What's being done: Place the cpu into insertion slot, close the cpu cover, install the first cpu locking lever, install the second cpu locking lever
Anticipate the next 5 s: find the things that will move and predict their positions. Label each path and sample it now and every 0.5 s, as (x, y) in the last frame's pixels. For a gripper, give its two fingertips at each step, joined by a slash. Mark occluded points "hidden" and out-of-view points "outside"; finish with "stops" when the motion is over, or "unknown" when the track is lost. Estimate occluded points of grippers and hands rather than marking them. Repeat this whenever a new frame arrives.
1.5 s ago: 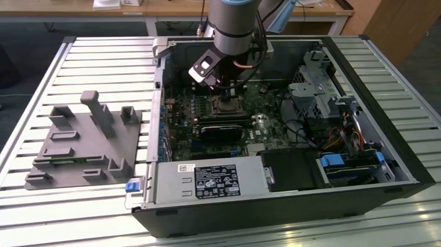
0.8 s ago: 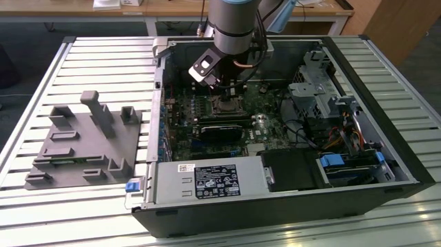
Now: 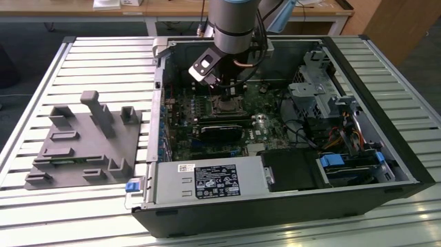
gripper: (226, 104)/(225, 103) (226, 103)/(226, 103) (226, 102)/(226, 101) (226, 101)/(226, 100) (226, 100)/(226, 99) (226, 98)/(226, 97) (226, 95)/(226, 94) stops

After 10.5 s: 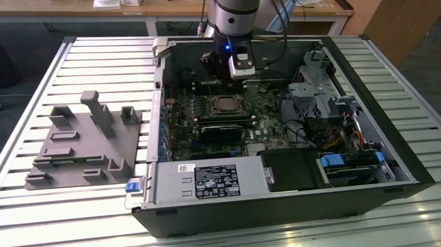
gripper: (224, 95)/(224, 95) (224, 95)/(223, 95) (224, 95)/(224, 95) (225, 95)/(224, 95) (225, 95)/(224, 95) (224, 94)/(223, 94) (220, 95)/(219, 95) (216, 95)/(215, 95) (213, 95)/(212, 95) (211, 95)/(210, 95) (207, 95)/(206, 95)

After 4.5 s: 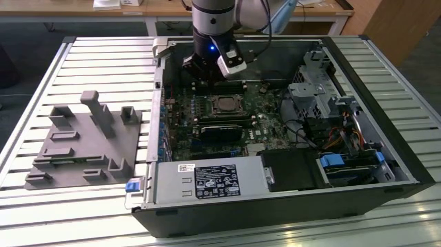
metal CPU locking lever: (209, 89) (209, 89) (209, 89) (209, 89) (209, 89) (209, 89) (209, 89) (210, 89) (211, 88) (214, 88) (219, 89)
gripper: (211, 95)/(210, 95) (207, 95)/(206, 95) (205, 94)/(205, 94) (204, 92)/(203, 92) (204, 90)/(203, 90) (204, 88)/(203, 88) (204, 87)/(203, 87) (204, 87)/(203, 87) (206, 86)/(205, 86) (212, 86)/(211, 86) (215, 86)/(214, 86)

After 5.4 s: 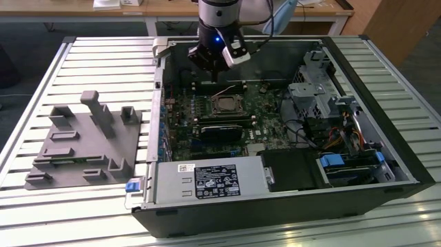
gripper: (214, 84)/(214, 84) (215, 84)/(214, 84) (215, 85)/(215, 85) (217, 86)/(216, 86) (218, 87)/(217, 87) (220, 87)/(219, 87) (221, 87)/(220, 87) (223, 88)/(222, 88) (225, 88)/(224, 88) stops

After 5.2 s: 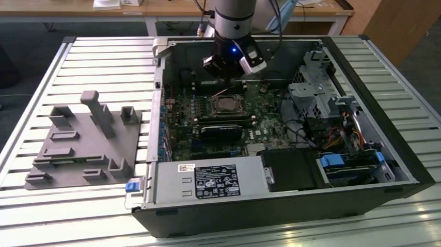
gripper: (226, 89)/(226, 89) (227, 90)/(226, 90) (228, 90)/(228, 90) (230, 90)/(229, 90) (231, 91)/(230, 91) (231, 92)/(230, 92) (231, 93)/(230, 93) stops

